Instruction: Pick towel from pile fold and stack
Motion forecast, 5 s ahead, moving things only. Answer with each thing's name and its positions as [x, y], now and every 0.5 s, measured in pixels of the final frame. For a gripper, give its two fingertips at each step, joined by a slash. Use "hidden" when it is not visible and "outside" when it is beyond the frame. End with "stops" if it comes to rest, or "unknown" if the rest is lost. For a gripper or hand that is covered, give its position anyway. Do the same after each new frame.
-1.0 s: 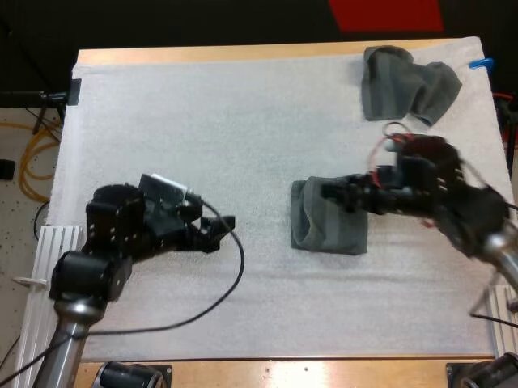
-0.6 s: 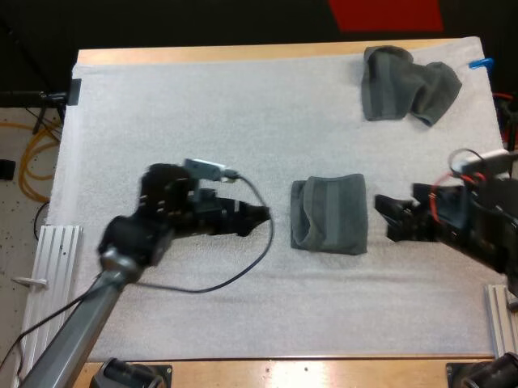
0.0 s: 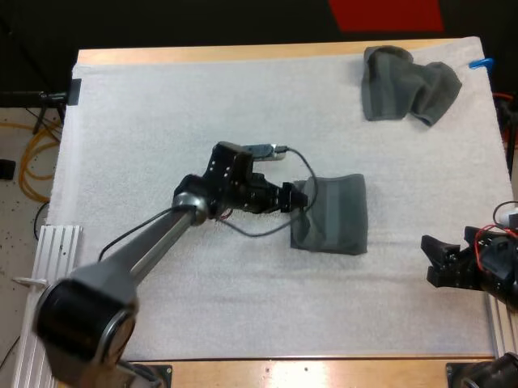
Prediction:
folded gray towel: [329, 215] [330, 215] [306, 214] [243, 210] [181, 207] [143, 205] stops
robot's left gripper: [286, 200]/[314, 193] [303, 211]/[333, 199] [321, 218]/[342, 213] [280, 195]/[282, 195] [162, 191]/[164, 191] [117, 197]/[138, 195] [87, 171]/[119, 169] [103, 149]/[138, 148] [123, 166]/[160, 173] [89, 195]/[131, 200] [63, 233]/[108, 234]
robot's right gripper: [422, 244]/[462, 224] [424, 244]/[465, 224] [424, 244]/[466, 225] [418, 242]/[458, 222] [385, 241]/[417, 216] [375, 231]/[406, 206] [375, 231]/[406, 206] [375, 227]/[406, 202] [384, 207]/[420, 185] [452, 212]/[497, 197] [499, 246]/outside

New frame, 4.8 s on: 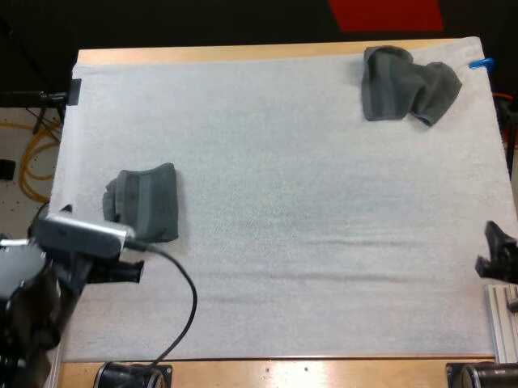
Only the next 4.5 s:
robot's left gripper: [73, 212]/[117, 216] [64, 259]/[107, 259] [39, 320]/[84, 319] [50, 344]/[94, 343] [88, 300]/[127, 305] [122, 288]/[156, 294] [121, 283]/[155, 289] [112, 283]/[147, 286] stops
robot's right gripper: [488, 231]/outside [504, 263]/outside outside [512, 308]/outside [497, 282]/outside [476, 281]/outside [471, 281]/outside stops

